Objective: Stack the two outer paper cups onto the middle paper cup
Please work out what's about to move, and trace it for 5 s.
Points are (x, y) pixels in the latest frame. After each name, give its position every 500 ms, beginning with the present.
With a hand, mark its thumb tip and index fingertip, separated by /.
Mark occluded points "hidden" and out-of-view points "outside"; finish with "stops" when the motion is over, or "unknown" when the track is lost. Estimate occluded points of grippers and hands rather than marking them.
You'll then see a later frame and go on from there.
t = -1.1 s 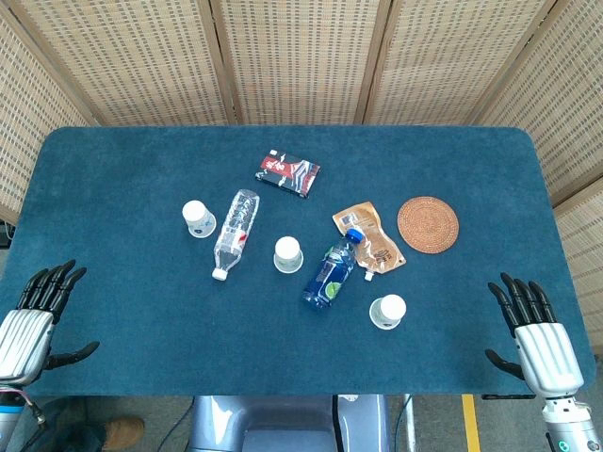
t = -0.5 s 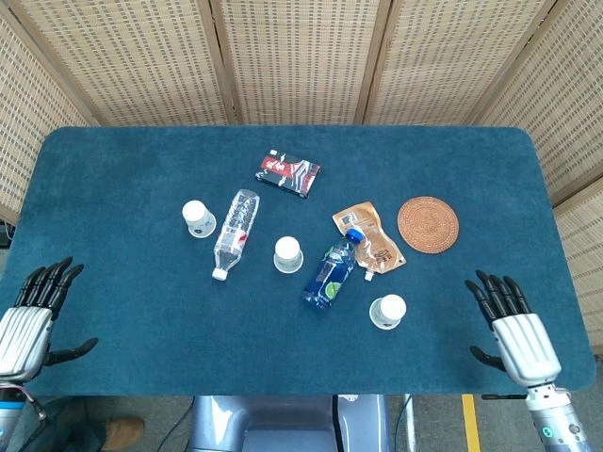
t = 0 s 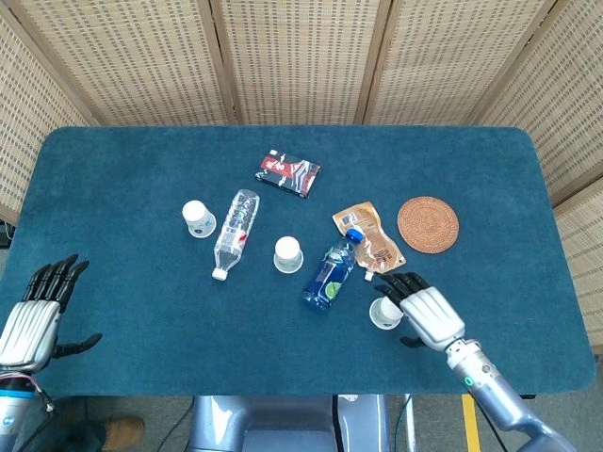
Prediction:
white paper cup: (387, 312) (387, 311) (383, 305) (366, 276) (316, 234) (279, 239) (285, 245) (289, 251) stops
left robot hand: (101, 335)/(89, 262) (102, 336)/(90, 263) (103, 336)/(91, 263) (103, 330)/(91, 258) (103, 320)/(89, 249) (101, 316)/(86, 245) (99, 317)/(84, 245) (100, 317)/(86, 245) (107, 308)/(96, 237) (135, 276)/(139, 208) (173, 243)/(192, 181)
right robot hand: (401, 340)/(375, 287) (392, 322)/(374, 286) (393, 315)/(381, 286) (377, 288)/(365, 258) (325, 244)/(313, 213) (286, 249)/(273, 218) (295, 258)/(273, 211) (320, 262)/(290, 200) (392, 265)/(367, 204) (469, 301)/(457, 238) (481, 317)/(478, 252)

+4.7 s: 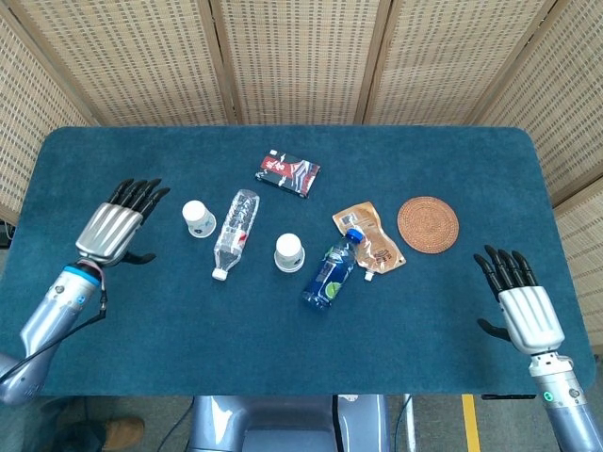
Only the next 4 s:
white paper cup: (199, 218) (199, 218) (199, 218) (218, 216) (241, 220) (272, 237) (285, 243) (289, 250) (289, 250)
left robot hand: (154, 255)/(170, 189) (186, 234)/(206, 175) (198, 232)/(203, 197) (213, 229)/(218, 196) (232, 232)/(240, 200) (264, 248)/(276, 216) (278, 253)/(297, 213) (285, 256)/(314, 195) (209, 241)/(214, 170)
right robot hand: (478, 321)/(474, 255) (482, 315)/(481, 250) (481, 313)/(481, 248) (479, 312)/(481, 247) (479, 311)/(481, 246) (483, 310)/(487, 245) (486, 309)/(490, 244) (485, 309)/(490, 244) (491, 310)/(497, 244)

